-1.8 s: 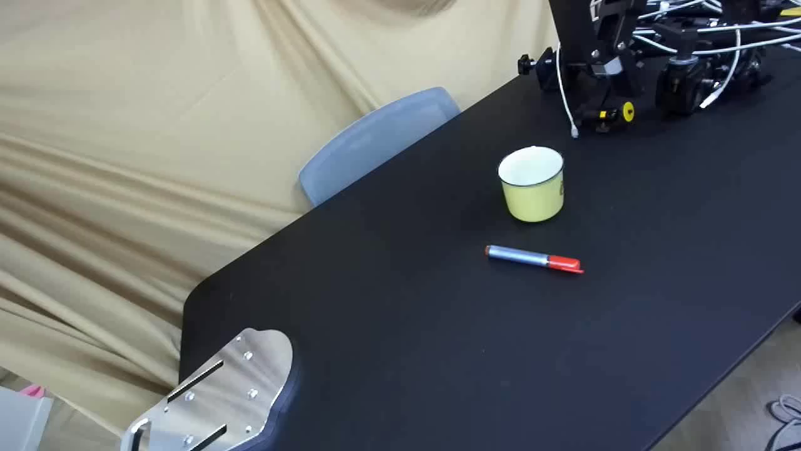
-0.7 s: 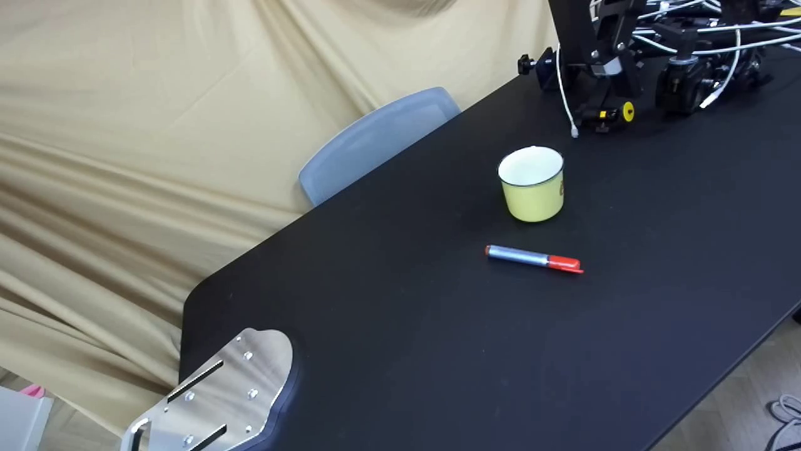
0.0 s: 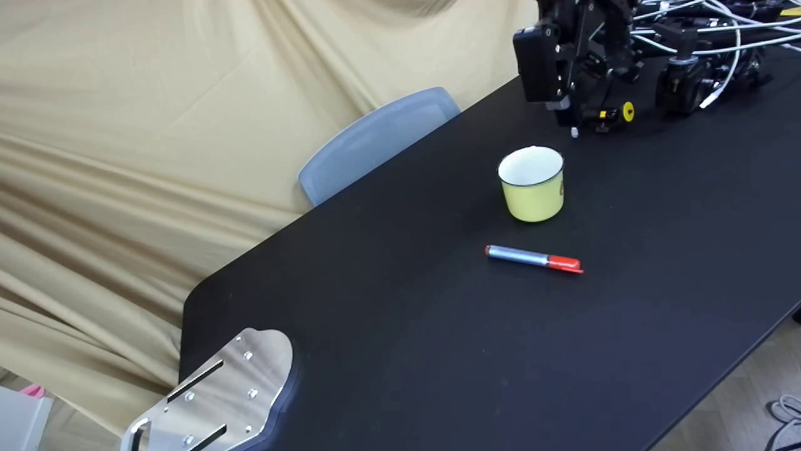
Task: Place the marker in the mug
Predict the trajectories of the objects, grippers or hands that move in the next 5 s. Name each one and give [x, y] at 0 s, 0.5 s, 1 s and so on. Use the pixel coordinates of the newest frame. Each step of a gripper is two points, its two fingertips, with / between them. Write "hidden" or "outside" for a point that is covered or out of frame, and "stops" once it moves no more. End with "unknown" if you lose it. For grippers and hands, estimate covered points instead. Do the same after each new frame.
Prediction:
black two-finger gripper: [567, 121]/[587, 71] [567, 146]/[585, 95] [502, 202]/[523, 145] [496, 253]/[513, 195] [506, 261]/[521, 203] [516, 265]/[530, 208] [524, 268]/[537, 213] [515, 272]/[528, 218] [511, 285]/[524, 232] [514, 284]/[523, 241] [516, 264]/[519, 252]

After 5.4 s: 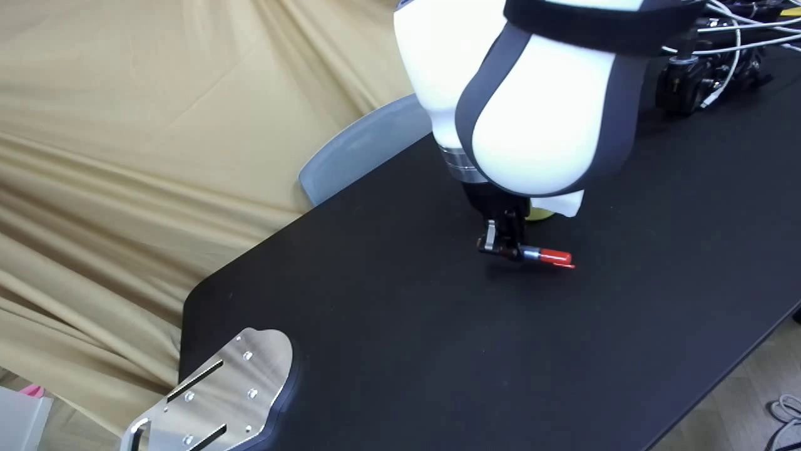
marker with red cap: [526, 252] [526, 190] [527, 127] [520, 99] [522, 106] [507, 106] [489, 105] [483, 126] [485, 137] [493, 144] [516, 164]
black two-finger gripper: [514, 257]/[517, 246] [514, 195]/[517, 183] [514, 132]/[517, 121] [509, 104]/[512, 92] [508, 109]/[512, 98] [493, 108]/[499, 97] [476, 106]/[483, 95] [467, 131]/[477, 118] [469, 144]/[479, 129] [477, 154]/[489, 136] [485, 162]/[505, 133]

